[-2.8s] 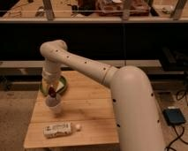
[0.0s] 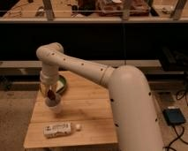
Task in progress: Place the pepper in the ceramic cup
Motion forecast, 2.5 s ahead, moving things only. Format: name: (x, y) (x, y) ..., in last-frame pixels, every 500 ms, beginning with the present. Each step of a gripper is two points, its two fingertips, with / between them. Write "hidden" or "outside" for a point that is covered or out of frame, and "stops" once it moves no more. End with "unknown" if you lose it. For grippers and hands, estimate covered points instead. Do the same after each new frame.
dark red pepper: (51, 95) (53, 97) (54, 99) (55, 100) stops
robot's right gripper: (52, 93)/(46, 95) (52, 96)/(49, 97) (52, 98)/(51, 98) (57, 98)/(52, 100) (61, 96)/(44, 102) (61, 94)/(41, 102)

